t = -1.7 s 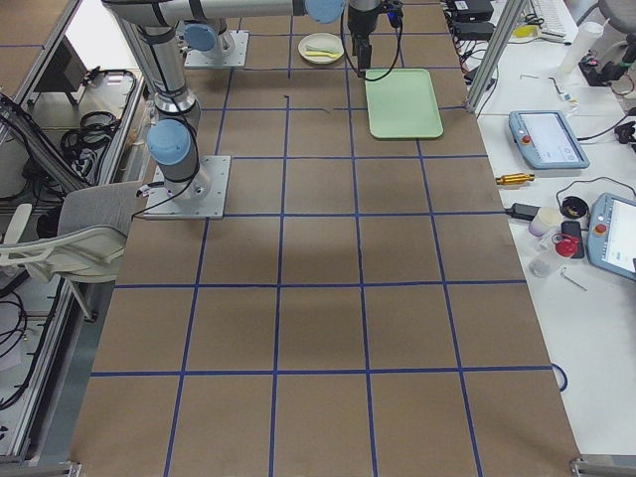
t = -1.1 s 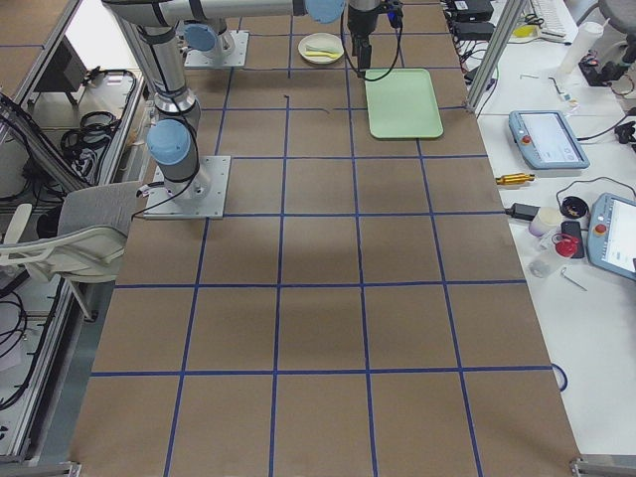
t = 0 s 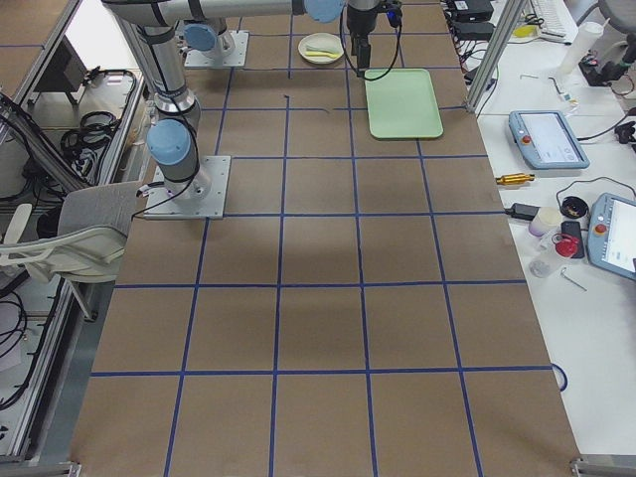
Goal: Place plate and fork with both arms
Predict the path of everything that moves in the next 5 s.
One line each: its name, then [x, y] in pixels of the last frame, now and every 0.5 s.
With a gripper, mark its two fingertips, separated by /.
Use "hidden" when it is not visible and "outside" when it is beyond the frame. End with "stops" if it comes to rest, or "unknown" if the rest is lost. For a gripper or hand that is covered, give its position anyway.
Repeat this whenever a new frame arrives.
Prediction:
round white plate: [321, 48] [321, 48] [321, 48] [321, 48] [321, 48] [321, 47] [321, 47] [331, 50] [353, 57] [376, 64] [393, 77]
yellow plastic fork: [321, 54] [321, 54] [321, 54] [321, 54] [321, 54] [321, 53] [322, 53] [331, 56] [354, 63] [376, 70] [393, 84]
pale green spoon: [322, 48] [322, 48] [322, 48] [322, 48] [322, 48] [322, 47] [322, 47] [332, 50] [354, 57] [377, 64] [394, 77]
left gripper: outside outside outside outside outside [322, 37]/[322, 33] [321, 37]/[321, 35] [329, 40]/[329, 38] [350, 46]/[350, 44] [371, 52]/[371, 50] [386, 64]/[386, 62]

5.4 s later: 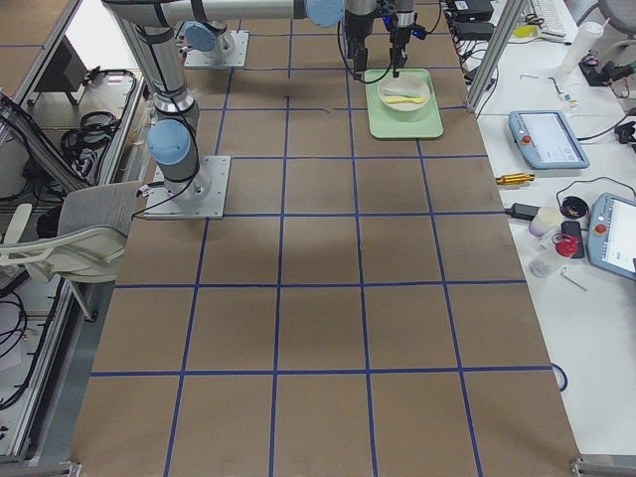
right gripper: [358, 81]/[358, 77] [358, 81]/[358, 77] [358, 81]/[358, 77] [359, 81]/[359, 77] [364, 82]/[364, 79] [388, 82]/[388, 79] [407, 88]/[407, 84] [410, 105]/[410, 101] [401, 108]/[401, 103] [396, 110]/[396, 105] [396, 110]/[396, 106]

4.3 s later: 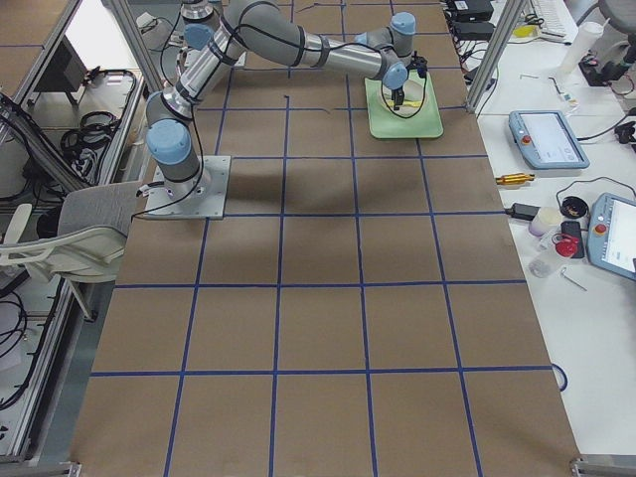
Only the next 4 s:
yellow plastic fork: [402, 103] [402, 103] [402, 103] [403, 109] [404, 117] [404, 125] stops
right gripper: [396, 110]/[396, 104] [396, 110]/[396, 105] [396, 109]/[396, 106] [396, 114]/[396, 111] [397, 121]/[397, 116] [397, 127]/[397, 122] [388, 111]/[388, 107] [366, 95]/[366, 91] [347, 84]/[347, 81]

